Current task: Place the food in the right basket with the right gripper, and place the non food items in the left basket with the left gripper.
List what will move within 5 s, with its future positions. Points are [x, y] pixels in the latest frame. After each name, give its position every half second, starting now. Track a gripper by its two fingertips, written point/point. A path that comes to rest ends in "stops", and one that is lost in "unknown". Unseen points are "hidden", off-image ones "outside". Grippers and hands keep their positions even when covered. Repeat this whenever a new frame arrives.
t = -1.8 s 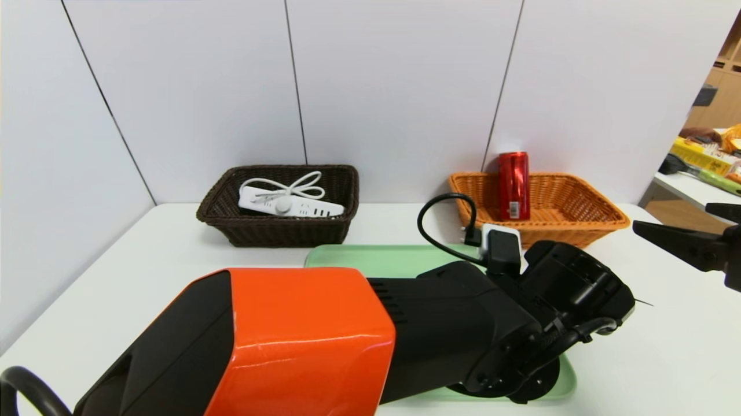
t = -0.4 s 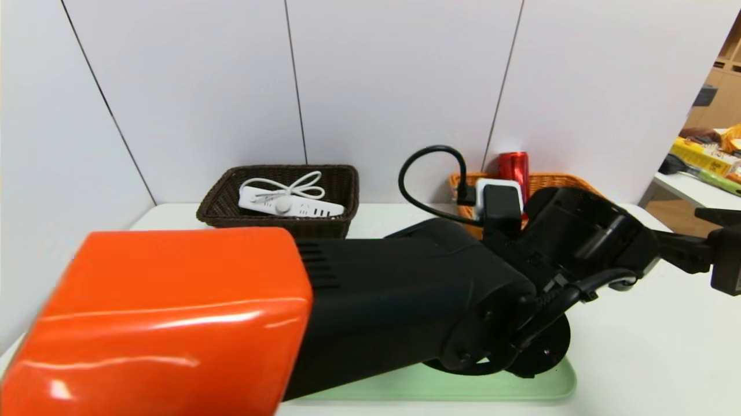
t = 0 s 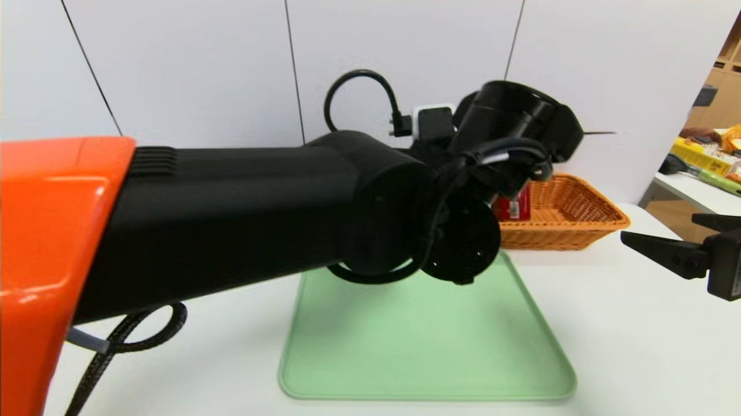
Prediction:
robot's left gripper: [435, 194]/[452, 193] [353, 134]/[368, 130] [297, 126]/[309, 121] [288, 129]/[299, 124] [281, 128]/[292, 123] [281, 128]/[292, 123] [281, 128]/[292, 122] [279, 125]/[290, 119] [269, 131]/[301, 114] [248, 126]/[292, 107] [200, 109]/[263, 101]
robot's right gripper: [637, 223]/[713, 207] [633, 229]/[708, 213] [632, 231]/[707, 214] [632, 233]/[707, 216] [628, 233]/[702, 217] [625, 232]/[699, 215] [623, 233]/[697, 216] [623, 234]/[696, 217] [622, 236]/[696, 219] [623, 234]/[697, 217] [622, 241]/[694, 223]

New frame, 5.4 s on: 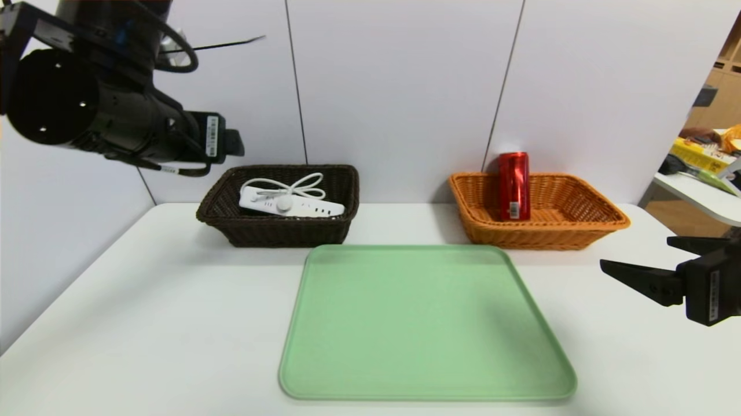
robot's left gripper: [163, 138]/[238, 140] [104, 190]/[188, 211] [39, 249]/[131, 277] outside/[51, 275] outside outside outside outside outside outside outside
robot's right gripper: [614, 251]/[684, 230] [606, 257]/[675, 234] [606, 261]/[675, 237] [613, 278]/[683, 254] [632, 311]/[704, 284] [644, 327]/[718, 300] [668, 340]/outside [712, 364]/outside outside outside outside

